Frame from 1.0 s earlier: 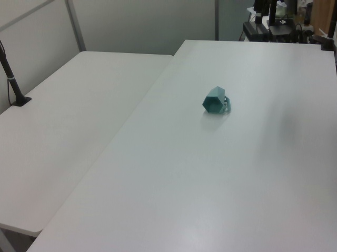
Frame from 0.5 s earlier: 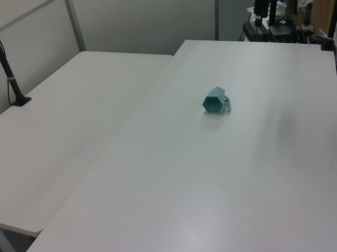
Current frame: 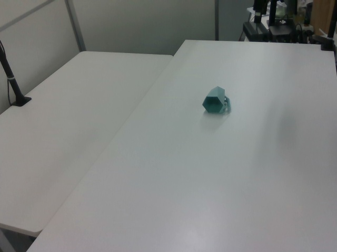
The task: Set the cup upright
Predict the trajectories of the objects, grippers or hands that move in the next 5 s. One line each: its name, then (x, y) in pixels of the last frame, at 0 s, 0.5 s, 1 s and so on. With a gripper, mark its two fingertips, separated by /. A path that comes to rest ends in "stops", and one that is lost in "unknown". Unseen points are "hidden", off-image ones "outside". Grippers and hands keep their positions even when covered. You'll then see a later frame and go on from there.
teal hexagonal cup: (216, 101) (216, 101) (216, 101) (216, 101) (216, 101) (216, 101) (216, 101) (216, 101) (216, 100) (214, 96) (212, 91)
gripper: (263, 14)/(257, 21) (246, 29)/(238, 44) (232, 46)/(223, 62) (224, 67)/(216, 87) (218, 74)/(212, 96) (216, 85)/(213, 108) (218, 86)/(216, 107) (218, 83)/(215, 105) (217, 90)/(216, 96) (215, 88)/(214, 91) (215, 70)/(214, 72)

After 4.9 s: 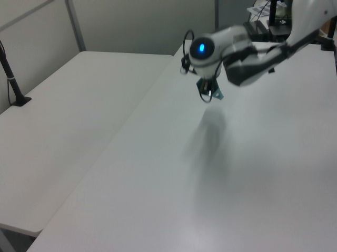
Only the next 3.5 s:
teal hexagonal cup: (210, 88) (217, 100) (224, 110) (226, 114) stops
gripper: (213, 78)/(212, 80) (227, 85)/(226, 87) (229, 101)/(227, 102) (232, 107)/(230, 108) (231, 110)/(229, 111) (234, 102)/(224, 111) (232, 72)/(219, 82) (246, 31)/(235, 38)

